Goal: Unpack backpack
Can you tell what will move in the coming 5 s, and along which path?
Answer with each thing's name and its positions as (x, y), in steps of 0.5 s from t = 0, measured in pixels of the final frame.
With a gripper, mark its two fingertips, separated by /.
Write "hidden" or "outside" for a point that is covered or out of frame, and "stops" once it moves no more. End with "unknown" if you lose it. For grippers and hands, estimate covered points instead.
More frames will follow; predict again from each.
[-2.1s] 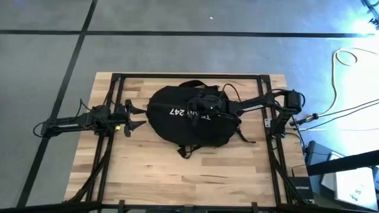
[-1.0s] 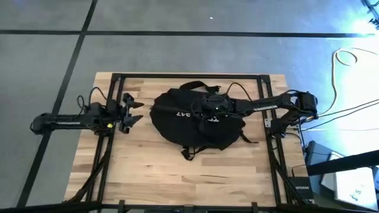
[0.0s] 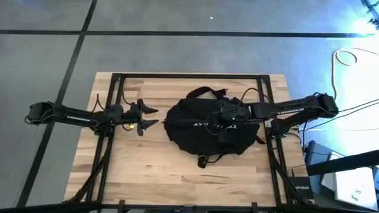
left gripper: (159, 111)/(159, 121) (159, 114)/(161, 123) (160, 116)/(162, 125) (161, 117)/(162, 125) (162, 117)/(163, 124) (164, 118)/(165, 124) (165, 120)/(165, 125) (165, 124)/(165, 127) stops
right gripper: (220, 130)/(221, 128) (220, 130)/(221, 128) (220, 130)/(221, 128) (220, 130)/(221, 128) (220, 130)/(221, 128) (220, 130)/(221, 128) (221, 130)/(221, 129) (221, 131)/(222, 129) (224, 131)/(224, 130) (223, 132)/(223, 126) (207, 134)/(208, 119)

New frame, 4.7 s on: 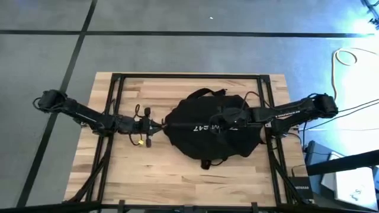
left gripper: (165, 125)/(165, 127) (166, 125)/(166, 127) (166, 125)/(166, 127) (166, 125)/(166, 127) (166, 125)/(166, 127) (164, 127)/(165, 137) (163, 122)/(164, 134) (164, 123)/(165, 133) (167, 126)/(167, 133) stops
right gripper: (221, 133)/(221, 124) (198, 134)/(198, 115) (187, 134)/(187, 117) (175, 134)/(175, 119) (171, 131)/(171, 121) (170, 128)/(170, 124) (169, 127)/(169, 125) (170, 128)/(170, 126) (172, 128)/(172, 126) (174, 129)/(174, 127) (180, 130)/(180, 128)

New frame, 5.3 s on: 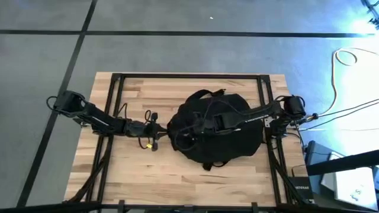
black backpack: (216, 128) (208, 129) (201, 130) (196, 130) stops
left gripper: (169, 130)/(169, 132) (161, 130)/(161, 132) (153, 131)/(153, 132) (147, 131)/(147, 133) (146, 131)/(146, 133) (146, 131)/(146, 133) (146, 131)/(146, 133) (146, 131)/(146, 133) (146, 127)/(146, 131) (147, 120)/(147, 129) (148, 113)/(148, 126)
right gripper: (184, 130)/(184, 128) (189, 130)/(189, 128) (194, 130)/(194, 128) (203, 128)/(203, 126) (220, 124)/(220, 122) (233, 123)/(233, 121) (242, 123)/(242, 121) (243, 131)/(245, 121) stops

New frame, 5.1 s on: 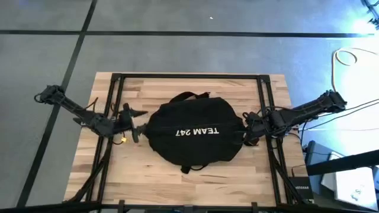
black backpack: (194, 131) (194, 131) (194, 131) (194, 131) (193, 131) (191, 130) (189, 130) (189, 130) (184, 133) (180, 133) (180, 130)
left gripper: (148, 112)/(148, 126) (164, 116)/(164, 131) (176, 118)/(174, 133) (176, 119)/(175, 131) (174, 120)/(173, 127) (173, 120)/(173, 124) stops
right gripper: (243, 131)/(244, 124) (243, 130)/(244, 125) (243, 128)/(244, 126) (243, 128)/(244, 126) (240, 127)/(241, 125) (232, 124)/(232, 122) (225, 121)/(225, 119) (222, 119)/(225, 114) (211, 130)/(214, 116) (211, 122)/(216, 108) (226, 121)/(233, 110)

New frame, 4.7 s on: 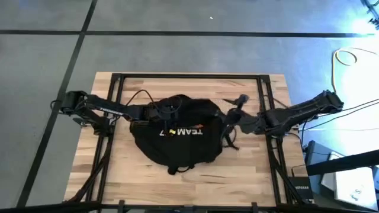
left gripper: (173, 120)/(173, 122) (173, 120)/(173, 122) (173, 120)/(173, 121) (173, 120)/(173, 121) (173, 118)/(173, 121) (172, 122)/(171, 128) (171, 127)/(168, 137) (180, 126)/(176, 136) (182, 125)/(179, 134) stops
right gripper: (216, 112)/(222, 99) (226, 125)/(232, 114) (210, 130)/(213, 118) (199, 133)/(200, 123) (198, 143)/(198, 138) (199, 150)/(200, 146) (200, 150)/(200, 147) (200, 150)/(200, 147) (201, 150)/(201, 144) (205, 146)/(205, 133) (206, 144)/(207, 128)

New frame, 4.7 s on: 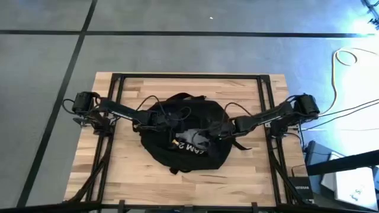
left gripper: (182, 125)/(179, 134) (182, 125)/(179, 134) (182, 125)/(179, 134) (182, 125)/(179, 134) (182, 125)/(179, 134) (182, 125)/(179, 134) (182, 125)/(179, 134) (182, 125)/(179, 134) (182, 127)/(179, 137) (185, 133)/(179, 144) (189, 138)/(180, 150)
right gripper: (207, 144)/(207, 128) (206, 144)/(207, 128) (205, 143)/(206, 127) (206, 144)/(207, 128) (207, 144)/(208, 128) (207, 140)/(208, 127) (206, 137)/(207, 126) (205, 135)/(205, 129) (206, 133)/(206, 130) (206, 133)/(207, 130) (203, 131)/(203, 128)

